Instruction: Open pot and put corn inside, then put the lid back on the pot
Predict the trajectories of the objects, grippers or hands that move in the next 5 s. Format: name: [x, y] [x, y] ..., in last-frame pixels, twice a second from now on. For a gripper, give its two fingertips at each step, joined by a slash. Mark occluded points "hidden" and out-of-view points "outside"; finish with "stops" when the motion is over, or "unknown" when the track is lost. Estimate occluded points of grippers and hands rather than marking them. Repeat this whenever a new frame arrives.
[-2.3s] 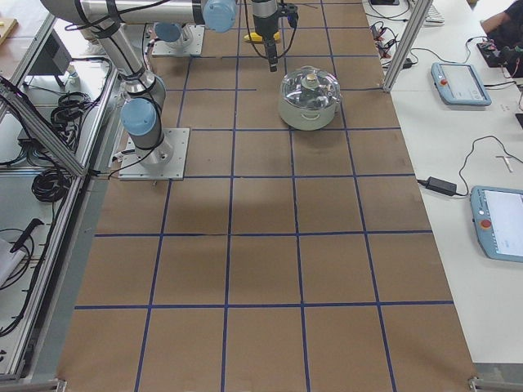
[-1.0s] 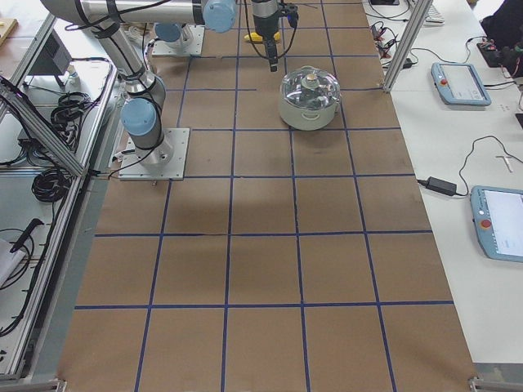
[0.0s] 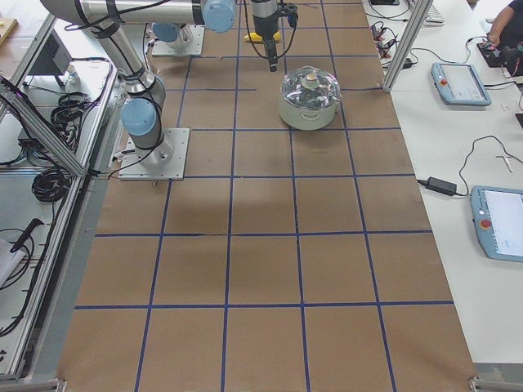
robot's right gripper: [270, 57]/[274, 72] [270, 57]/[274, 72] [270, 57]/[274, 73] [270, 58]/[274, 73] [269, 58]/[274, 73] [274, 54]/[278, 69] [297, 53]/[303, 69] [313, 59]/[321, 73] [313, 69]/[320, 83] [310, 74]/[317, 87] [311, 77]/[315, 85]

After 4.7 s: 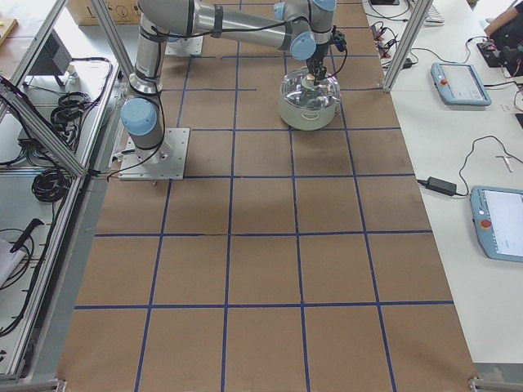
glass pot lid: [311, 86] [309, 79] [308, 73] [300, 68] [286, 67] [272, 65] [264, 65] [263, 67] stops
yellow corn cob: hidden hidden [262, 37] [262, 37] [262, 37] [262, 37] [263, 36] [264, 35] [281, 39] [300, 46] [310, 54]
robot's left gripper: outside outside outside outside [283, 4]/[286, 13] [275, 25]/[277, 34] [270, 30]/[271, 38] [271, 33]/[271, 37] [287, 32]/[288, 34] [308, 41]/[309, 43] [321, 45]/[322, 47]
robot's right gripper: [311, 74]/[317, 86] [311, 78]/[315, 85] [310, 69]/[314, 77] [305, 52]/[309, 59] [291, 42]/[295, 50] [272, 48]/[275, 56] [265, 53]/[268, 61] stops

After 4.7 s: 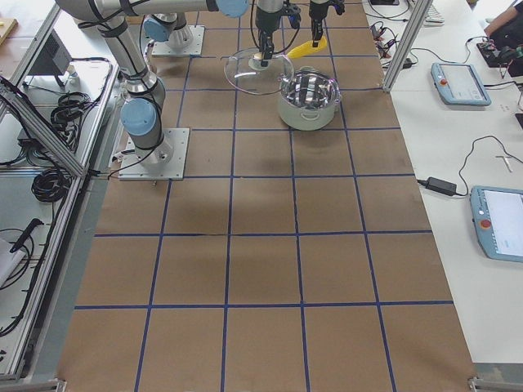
glass pot lid: [259, 70] [263, 69] [266, 69] [262, 71] [262, 71] [262, 72] [265, 73] [270, 74] [282, 76] [300, 76] [308, 79]
yellow corn cob: [307, 48] [312, 58] [317, 69] [314, 81] [312, 88] [310, 95] stops
robot's left gripper: [315, 44]/[315, 47] [324, 47]/[324, 49] [325, 65]/[326, 68] [323, 75]/[324, 81] [324, 61]/[326, 73] [328, 30]/[330, 41] outside/[307, 6] outside outside outside outside
robot's right gripper: [263, 58]/[265, 67] [269, 56]/[272, 64] [269, 57]/[271, 65] [265, 59]/[268, 67] [265, 61]/[267, 69] [265, 60]/[268, 68] [265, 60]/[268, 68] [268, 61]/[270, 69] [284, 64]/[287, 72] [302, 64]/[306, 71] [313, 71]/[317, 78]

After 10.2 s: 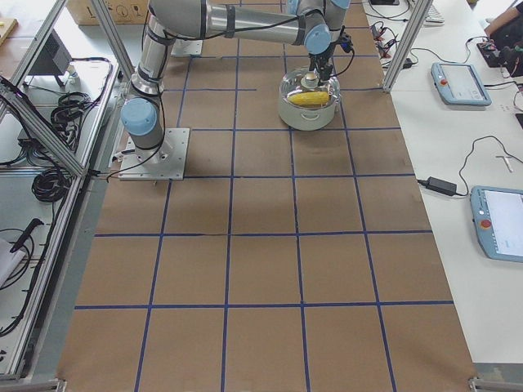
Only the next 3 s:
robot's right gripper: [311, 72]/[319, 86] [313, 77]/[321, 91] [316, 69]/[324, 82] [308, 38]/[317, 52] [291, 40]/[298, 54] [290, 44]/[296, 59] [290, 46]/[296, 60]

